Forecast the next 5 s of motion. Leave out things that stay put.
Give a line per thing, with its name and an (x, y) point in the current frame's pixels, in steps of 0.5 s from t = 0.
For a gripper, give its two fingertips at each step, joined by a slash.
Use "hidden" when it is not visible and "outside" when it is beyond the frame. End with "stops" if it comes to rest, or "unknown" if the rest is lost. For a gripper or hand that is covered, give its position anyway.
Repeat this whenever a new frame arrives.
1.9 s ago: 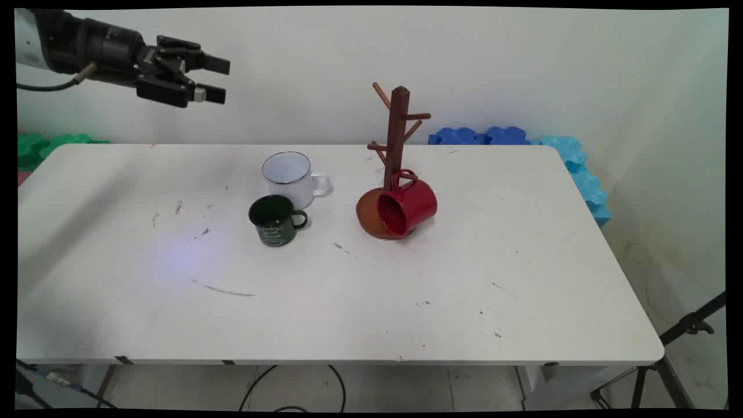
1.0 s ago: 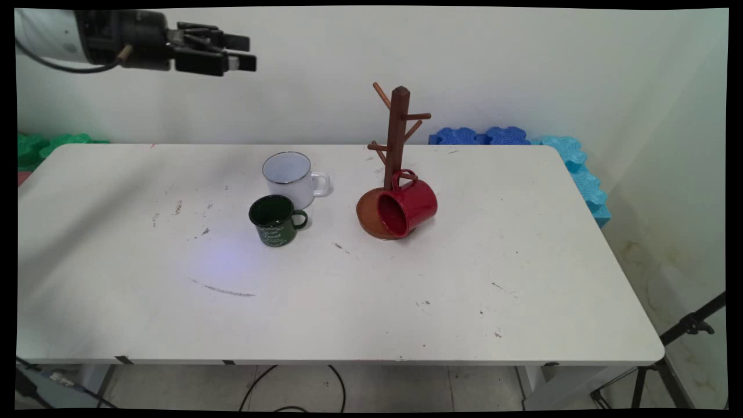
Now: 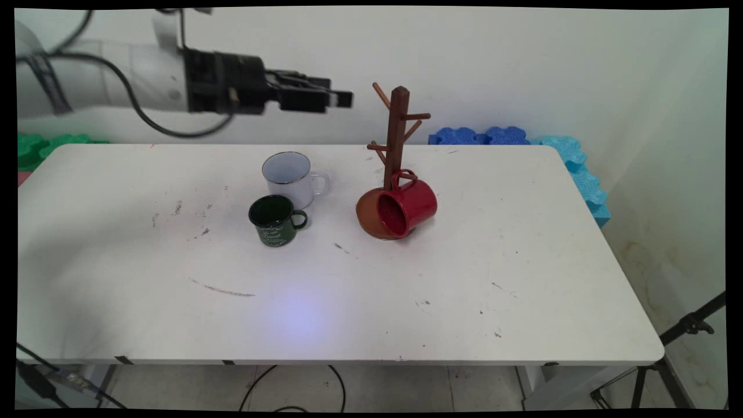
black two-finger robot gripper: (352, 100)/(331, 85) (383, 140)/(357, 124) (388, 203)/(361, 185) (399, 214)/(372, 194) (409, 219)/(381, 198) (421, 221)/(392, 200) (432, 230)/(403, 209) (436, 234)/(407, 214) (439, 226)/(411, 207) (432, 219)/(418, 209) (429, 215)/(424, 212)

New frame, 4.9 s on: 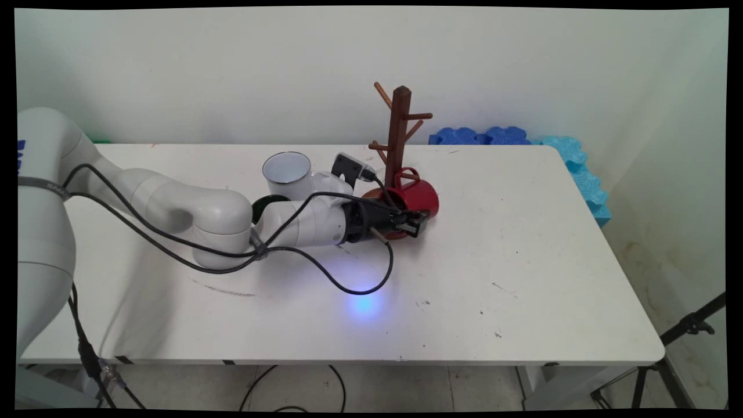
red mug: (410, 203) (414, 203) (418, 201) (408, 206) (389, 197) (368, 185) (334, 176) (307, 182) (292, 175) (273, 162) (239, 170)
black two-finger robot gripper: (427, 215)/(423, 211) (432, 217)/(428, 214) (437, 217)/(432, 214) (425, 227)/(421, 222) (404, 222)/(401, 217) (380, 214)/(378, 208) (346, 205)/(345, 199) (317, 210)/(317, 204) (297, 208)/(298, 202) (270, 198)/(272, 192) (231, 206)/(233, 200)

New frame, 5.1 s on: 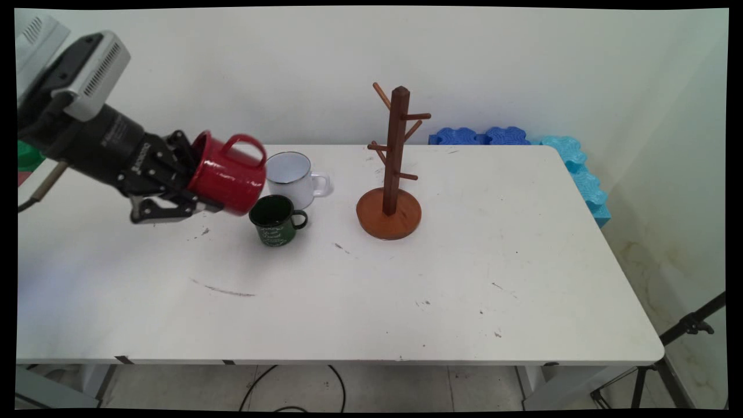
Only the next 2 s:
red mug: (229, 173) (220, 198) (231, 222) (249, 240) (265, 248)
black two-finger robot gripper: (219, 209)/(222, 203) (211, 231)/(215, 225) (223, 251)/(227, 246) (242, 267)/(245, 262) (263, 273)/(264, 268)

